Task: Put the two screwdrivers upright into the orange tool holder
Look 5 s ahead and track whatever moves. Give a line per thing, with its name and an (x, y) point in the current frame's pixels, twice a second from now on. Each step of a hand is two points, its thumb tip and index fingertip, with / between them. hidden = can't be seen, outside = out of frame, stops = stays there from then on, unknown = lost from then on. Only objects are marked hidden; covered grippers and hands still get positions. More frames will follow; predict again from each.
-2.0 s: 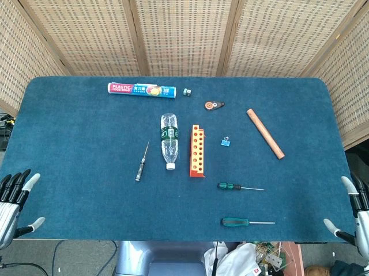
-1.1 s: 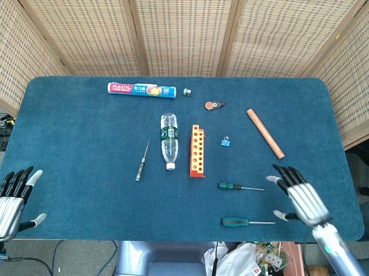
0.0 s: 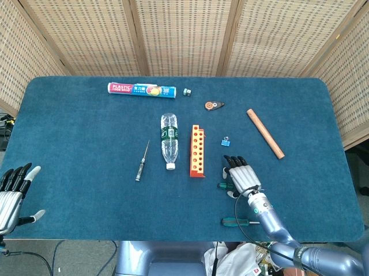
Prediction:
small green and black screwdriver: (239, 187) (239, 187) (239, 187) (239, 186) (235, 185) (225, 174) (207, 160) (198, 149) (201, 152) (204, 154) (206, 156)
right robot hand: (228, 192)/(224, 177) (228, 191)/(225, 179) (228, 190)/(226, 181) (228, 191)/(228, 183) (225, 189)/(225, 180) (217, 175)/(218, 166) (202, 161)/(205, 150) (194, 151)/(197, 141) (197, 153)/(200, 143) (202, 155)/(204, 146) (205, 156)/(207, 148)

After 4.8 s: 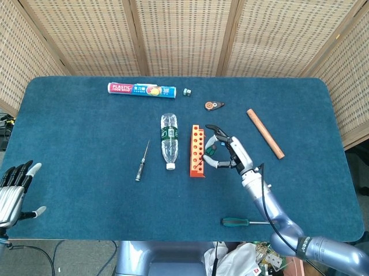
small green and black screwdriver: (206, 156) (207, 157) (205, 161) (201, 166) stops
left robot hand: (46, 207)/(40, 164) (46, 207)/(41, 164) (46, 207)/(41, 164) (46, 207)/(41, 163) (46, 207)/(42, 164) (47, 207)/(43, 164) (44, 207)/(39, 163) (42, 209)/(35, 164) (40, 209)/(33, 164) stops
right robot hand: (204, 156)/(206, 148) (205, 157)/(208, 149) (203, 163)/(206, 156) (202, 165)/(205, 162) (197, 166)/(201, 160) (183, 165)/(183, 146) (179, 165)/(175, 137) (207, 181)/(202, 145) (223, 176)/(215, 147) (221, 169)/(210, 148) (214, 169)/(201, 148)

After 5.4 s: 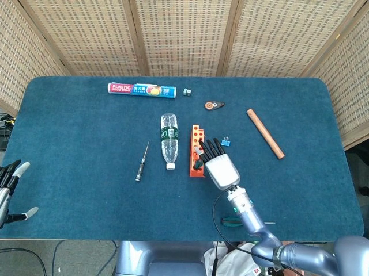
large teal-handled screwdriver: (247, 222) (247, 222) (247, 222) (247, 222) (247, 222) (246, 221) (240, 211) (238, 182) (227, 151) (209, 133) (202, 132)
right robot hand: (208, 168)/(195, 148) (212, 166)/(199, 144) (229, 194)/(220, 167) (235, 221)/(228, 197) (236, 228)/(229, 210) (237, 226)/(232, 213) (232, 215)/(230, 205) (233, 185)/(232, 173) (225, 155)/(226, 142) (208, 137)/(209, 122) (200, 135)/(201, 122)

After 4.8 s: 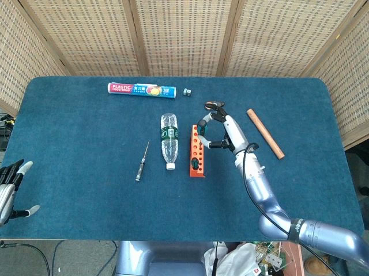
large teal-handled screwdriver: (202, 133) (202, 132) (202, 130) (199, 131) (197, 132) (197, 133) (197, 135) (196, 139) (196, 141) (196, 144) (195, 145)
right robot hand: (199, 136)/(201, 122) (201, 135)/(202, 121) (200, 133)/(202, 119) (197, 134)/(199, 120) (194, 135)/(197, 121) (194, 136)/(197, 122) (195, 139)/(197, 124) (194, 142)/(197, 128) (194, 144)/(198, 131) (194, 147)/(198, 134) (193, 149)/(197, 135)

